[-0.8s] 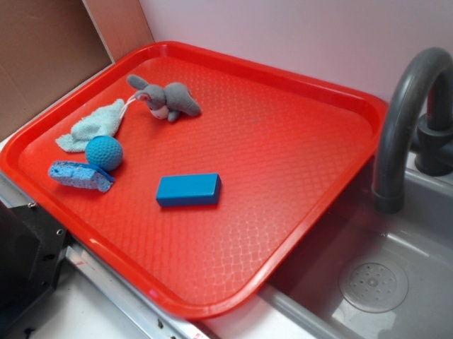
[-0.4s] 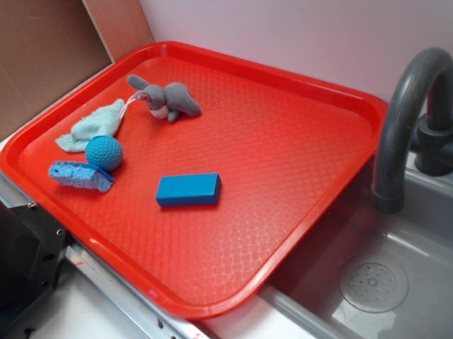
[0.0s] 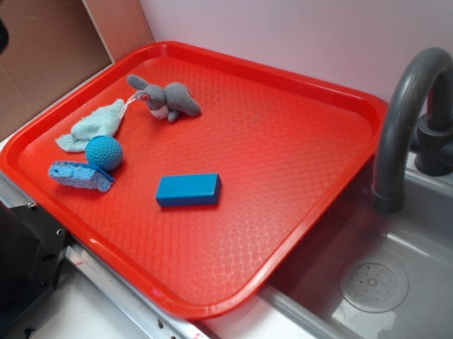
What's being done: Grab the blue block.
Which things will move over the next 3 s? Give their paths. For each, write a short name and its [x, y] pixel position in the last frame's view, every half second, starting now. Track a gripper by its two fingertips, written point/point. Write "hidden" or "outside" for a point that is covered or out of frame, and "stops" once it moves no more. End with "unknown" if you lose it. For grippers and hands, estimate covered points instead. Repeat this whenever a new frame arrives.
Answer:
blue rectangular block: [188, 190] [188, 190] [188, 190] [188, 190] [188, 190] [179, 193] [128, 108]
robot's right gripper: outside/[5, 41] [111, 62]/[102, 100] [187, 117]/[177, 153] [206, 164]/[192, 204] [211, 184]/[201, 223] [210, 187]/[203, 220] [131, 89]/[145, 112]

